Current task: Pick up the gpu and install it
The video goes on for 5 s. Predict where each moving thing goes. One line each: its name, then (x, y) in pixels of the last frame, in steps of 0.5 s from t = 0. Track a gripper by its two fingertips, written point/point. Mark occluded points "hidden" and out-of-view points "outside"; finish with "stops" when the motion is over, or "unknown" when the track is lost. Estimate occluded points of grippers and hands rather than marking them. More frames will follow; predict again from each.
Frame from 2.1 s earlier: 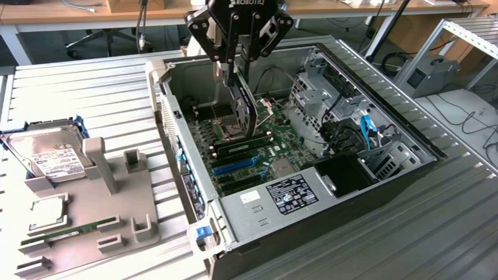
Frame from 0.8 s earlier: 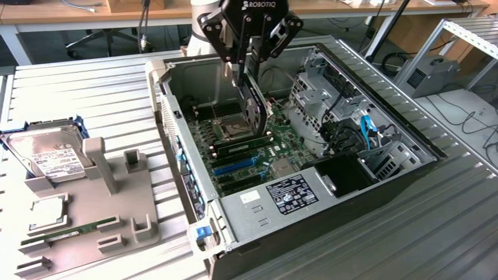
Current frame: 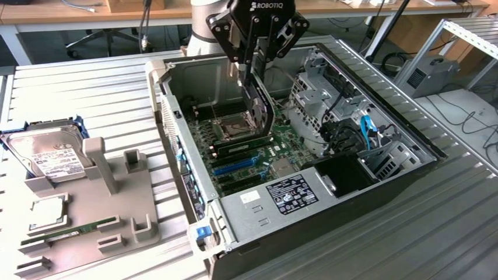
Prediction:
graphics card with black fan: (255, 99) (259, 98) (262, 98) (264, 97) (266, 97) (268, 96) (270, 96) (272, 96) (277, 97) (286, 99) (281, 97)
gripper: (257, 81)/(247, 82) (260, 81)/(250, 82) (263, 81)/(254, 82) (265, 81)/(256, 82) (268, 81)/(258, 82) (270, 81)/(261, 83) (273, 82)/(263, 83) (275, 82)/(266, 83) (277, 82)/(268, 83) (289, 85)/(281, 87) (285, 81)/(277, 83)

